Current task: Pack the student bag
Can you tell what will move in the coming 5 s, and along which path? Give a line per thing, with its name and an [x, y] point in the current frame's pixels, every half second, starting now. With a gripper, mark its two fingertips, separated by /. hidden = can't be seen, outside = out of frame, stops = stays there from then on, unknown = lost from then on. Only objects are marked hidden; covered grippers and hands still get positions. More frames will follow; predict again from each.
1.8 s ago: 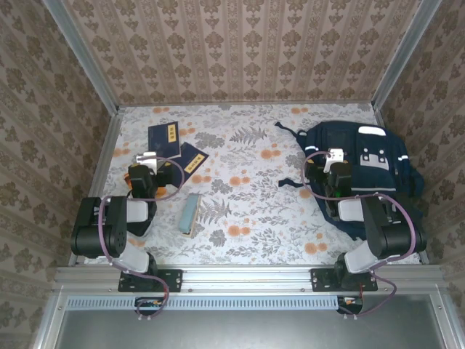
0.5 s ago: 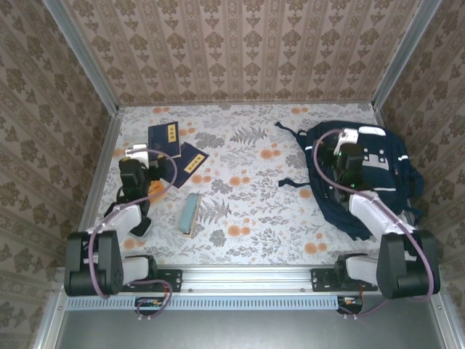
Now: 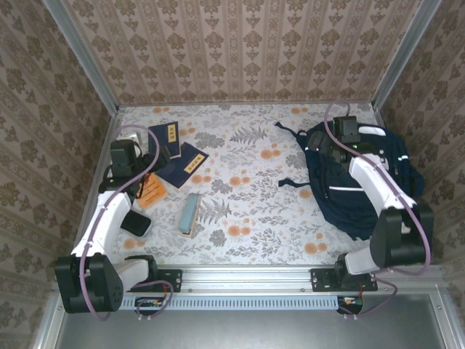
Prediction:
navy backpack: [359, 177] [359, 177] [294, 174] [279, 173] [267, 172] [256, 166] [246, 161] stops
robot's left gripper: [138, 160]/[162, 151] [162, 165]/[185, 159] [172, 170]/[194, 165] [193, 178]/[205, 174] [233, 174]/[237, 173] [230, 153]/[235, 152] [215, 145]/[232, 146] [253, 178]/[265, 188] [263, 180]/[270, 189] [261, 181]/[267, 187] [261, 183]/[265, 188]
robot's right gripper: [317, 142]/[341, 152] [309, 146]/[330, 156] [245, 155]/[265, 161] [255, 143]/[275, 152] [284, 154]/[301, 160] [273, 176]/[287, 182] [271, 161]/[289, 171] [305, 171]/[324, 186] [313, 179]/[330, 195] stops

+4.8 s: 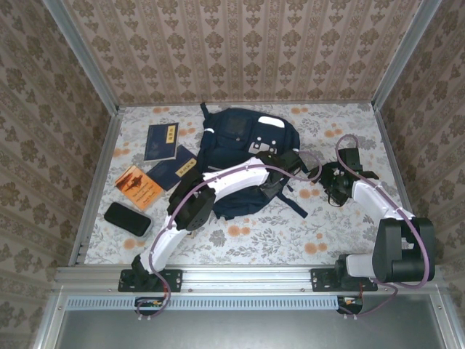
navy backpack: [246, 161] [244, 159] [242, 156] [240, 154] [239, 153] [237, 152] [236, 152] [236, 151] [236, 151] [239, 150] [246, 148]
robot's left gripper: [259, 181]/[266, 189] [263, 177]/[264, 179] [254, 152]/[255, 153] [254, 154]/[255, 154] [247, 147]/[248, 148] [244, 142]/[244, 142] [242, 140]/[242, 141] [242, 140]/[242, 141] [242, 139]/[242, 139] [252, 145]/[253, 145] [240, 136]/[255, 143]
robot's right gripper: [313, 179]/[329, 193] [310, 181]/[323, 190] [284, 181]/[293, 181] [273, 175]/[280, 174] [268, 170]/[273, 168] [265, 170]/[272, 165] [267, 170]/[275, 164] [264, 168]/[270, 164] [266, 168]/[267, 168] [251, 185]/[251, 184] [279, 165]/[279, 165]

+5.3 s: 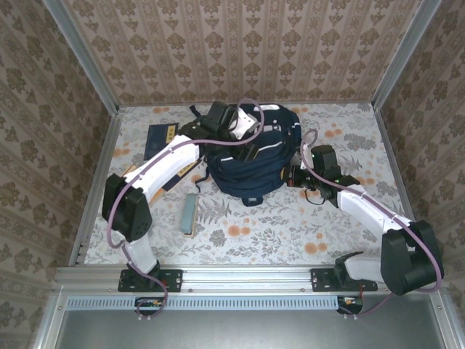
navy backpack: [251, 149] [251, 151] [253, 149] [254, 150] [254, 150] [254, 150] [251, 150] [246, 151] [246, 151] [248, 151] [260, 153]
robot's left gripper: [243, 143]/[254, 151] [257, 162]/[263, 170] [263, 159]/[264, 160] [256, 151]/[264, 155] [233, 148]/[249, 152] [222, 166]/[239, 165] [235, 179]/[249, 177] [245, 188]/[256, 187] [248, 188]/[254, 188] [247, 189]/[247, 189] [239, 184]/[239, 184]
robot's right gripper: [282, 173]/[283, 173] [284, 178]/[284, 178] [276, 182]/[277, 182] [267, 184]/[273, 186] [289, 170]/[300, 182] [284, 172]/[289, 179] [280, 172]/[280, 172] [270, 164]/[270, 164] [270, 165]/[270, 165] [274, 168]/[274, 168] [292, 168]/[294, 169]

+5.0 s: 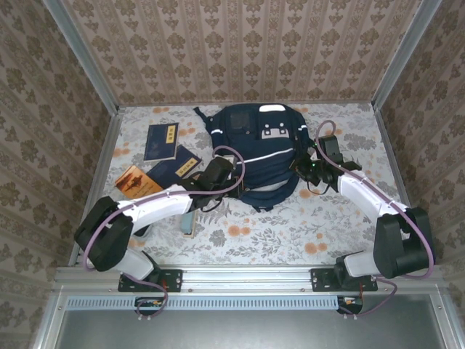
navy backpack: [260, 153] [260, 153] [260, 153] [260, 153] [260, 153] [259, 151] [257, 151] [254, 151] [251, 151] [247, 150] [245, 149]
robot's left gripper: [239, 184]/[239, 184] [242, 186]/[248, 187] [229, 185]/[239, 185] [225, 183]/[235, 184] [226, 186]/[236, 187] [229, 186]/[239, 186] [233, 188]/[243, 187] [233, 181]/[245, 182] [242, 185]/[250, 185] [248, 193]/[255, 194] [241, 191]/[248, 193]
robot's right gripper: [292, 167]/[294, 169] [284, 176]/[294, 186] [274, 170]/[284, 179] [261, 169]/[268, 179] [263, 170]/[266, 176] [265, 170]/[265, 170] [260, 158]/[260, 158] [257, 157]/[257, 158] [257, 157]/[257, 157] stops

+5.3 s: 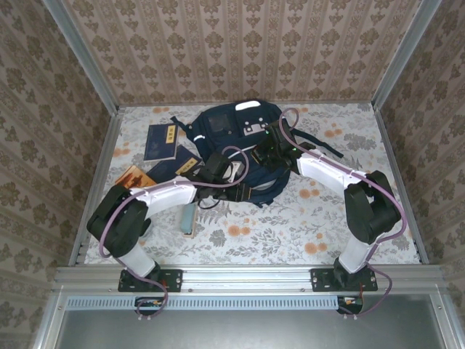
navy backpack: [245, 149] [246, 148] [249, 150] [257, 152] [266, 153] [272, 153] [264, 150] [259, 147] stops
navy book with yellow label: [173, 168] [173, 168] [173, 168] [173, 168] [173, 168] [173, 168] [173, 168] [174, 168] [177, 170] [182, 172] [198, 179]
robot's left gripper: [240, 194]/[248, 195] [245, 194]/[246, 194] [238, 189]/[238, 189] [221, 183]/[221, 183] [220, 170]/[220, 170] [226, 154]/[226, 154] [211, 156]/[221, 157] [170, 169]/[193, 167] [166, 169]/[186, 161] [182, 180]/[200, 172] [186, 173]/[202, 164]
robot's right gripper: [254, 155]/[254, 156] [254, 155]/[255, 155] [261, 155]/[262, 155] [271, 156]/[272, 157] [279, 160]/[280, 160] [275, 158]/[275, 159] [267, 156]/[267, 156] [261, 150]/[273, 165] [261, 157]/[278, 170] [258, 161]/[275, 174] [239, 171]/[253, 176]

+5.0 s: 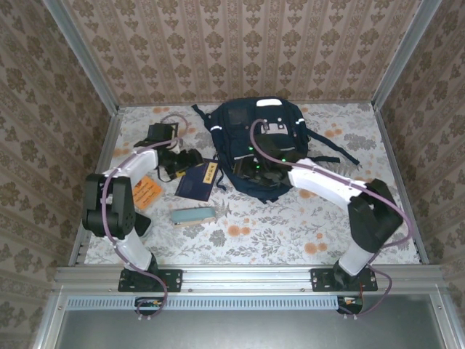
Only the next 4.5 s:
navy book with yellow label: [198, 179] [198, 179] [199, 179] [205, 177] [208, 174] [206, 176] [206, 156] [208, 130] [208, 126] [212, 132]
robot's left gripper: [185, 173]/[201, 164] [176, 182]/[191, 174] [178, 184]/[191, 176] [188, 180]/[197, 174] [196, 173]/[203, 168] [197, 182]/[201, 179] [187, 161]/[188, 160] [206, 139]/[207, 138] stops
robot's right gripper: [238, 172]/[252, 176] [206, 184]/[217, 185] [207, 187]/[219, 189] [212, 187]/[220, 189] [214, 187]/[221, 189] [214, 187]/[221, 189] [217, 169]/[234, 175] [220, 147]/[230, 163] [222, 130]/[224, 144] [224, 139]/[224, 140]

